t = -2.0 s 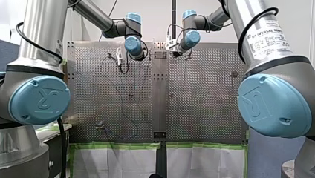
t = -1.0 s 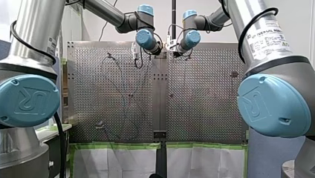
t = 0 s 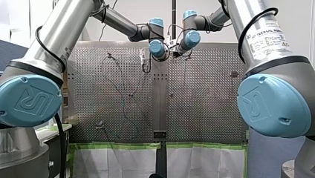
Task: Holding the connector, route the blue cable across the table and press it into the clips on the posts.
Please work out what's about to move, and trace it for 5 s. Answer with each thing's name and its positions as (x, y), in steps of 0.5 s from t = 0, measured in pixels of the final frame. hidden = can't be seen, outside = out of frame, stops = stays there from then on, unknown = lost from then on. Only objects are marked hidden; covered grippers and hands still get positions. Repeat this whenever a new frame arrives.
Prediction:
robot's left gripper: (163, 56) (159, 53) (159, 53) (161, 54) (161, 61) (160, 67) (159, 74) (159, 81) (159, 105) (162, 101) (162, 98)
robot's right gripper: (175, 55) (174, 55) (174, 55) (174, 55) (174, 60) (175, 71) (177, 80) (180, 85) (180, 89) (179, 93) (182, 92)

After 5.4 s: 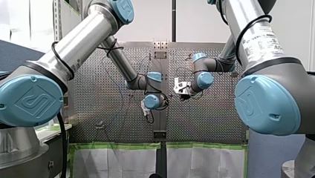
robot's left gripper: (166, 100) (167, 99) (169, 97) (168, 95) (166, 98) (165, 99) (162, 99) (164, 96) (174, 95) (181, 92) (180, 100)
robot's right gripper: (182, 97) (183, 96) (185, 95) (188, 96) (192, 95) (195, 96) (196, 95) (199, 97) stops

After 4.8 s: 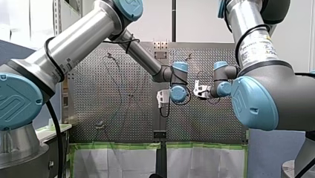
thin blue cable: (139, 92) (139, 92) (139, 92) (139, 92) (139, 92) (139, 92) (139, 92) (140, 91) (141, 89) (142, 87) (144, 85)
robot's left gripper: (181, 96) (181, 101) (183, 92) (181, 94) (182, 100) (182, 95) (181, 95) (182, 92) (183, 84) (183, 74) (183, 61)
robot's right gripper: (200, 97) (199, 96) (200, 96) (200, 96) (200, 96) (201, 96) (201, 96) (200, 90) (201, 79) (201, 68) (202, 60)

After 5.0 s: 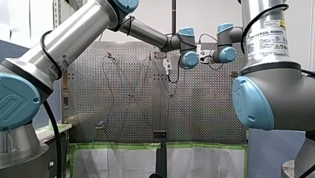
robot's left gripper: (183, 61) (180, 57) (179, 58) (179, 57) (179, 57) (183, 61) (184, 68) (186, 75) (190, 71) (182, 64) (173, 63)
robot's right gripper: (202, 60) (201, 56) stops

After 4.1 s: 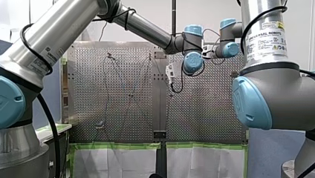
robot's left gripper: (189, 69) (180, 62) (173, 64) (165, 72) (160, 78) (155, 85) (150, 91) (145, 95) (140, 101) stops

